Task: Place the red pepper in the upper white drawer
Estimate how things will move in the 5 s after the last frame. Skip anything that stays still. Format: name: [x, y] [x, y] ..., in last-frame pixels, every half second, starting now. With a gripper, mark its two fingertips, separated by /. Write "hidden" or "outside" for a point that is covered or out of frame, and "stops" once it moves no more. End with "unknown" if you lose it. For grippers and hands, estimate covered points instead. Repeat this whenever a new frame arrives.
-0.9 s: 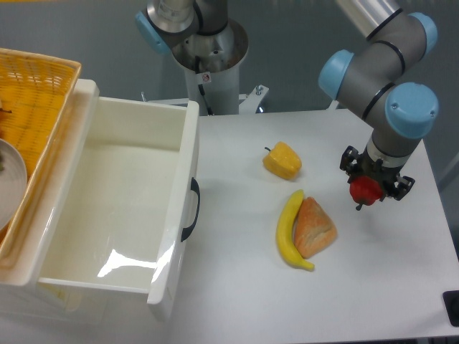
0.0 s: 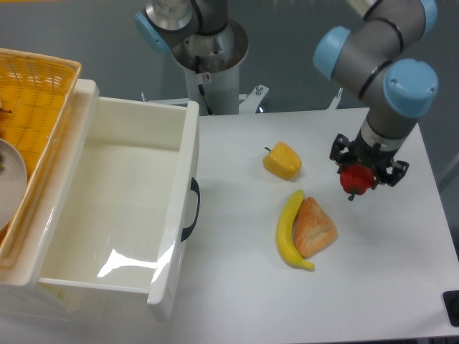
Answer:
red bell pepper: [356, 178] [339, 165] [303, 152] [249, 151] [195, 151] [161, 162] [137, 175] [128, 189] [127, 199] [126, 203] [125, 205]
gripper: [361, 181]/[354, 178] [342, 168]/[335, 165] [306, 158]/[298, 155] [256, 148]/[248, 145] [199, 153]/[191, 150] [156, 170]/[149, 166] [144, 179]/[138, 174] [136, 193]/[130, 186] [135, 205]/[129, 197] [133, 208]/[127, 200] [136, 214]/[122, 195]

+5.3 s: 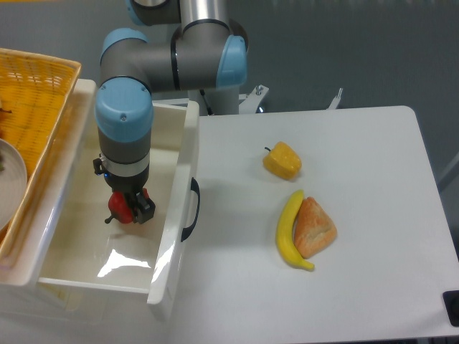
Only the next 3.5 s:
gripper: [137, 217]/[120, 193] [139, 218]/[117, 188] [141, 211]/[114, 180] [150, 205]/[115, 178] [164, 208]/[119, 186] [245, 209]/[194, 196] [302, 220]/[256, 208] [329, 222]/[287, 209]

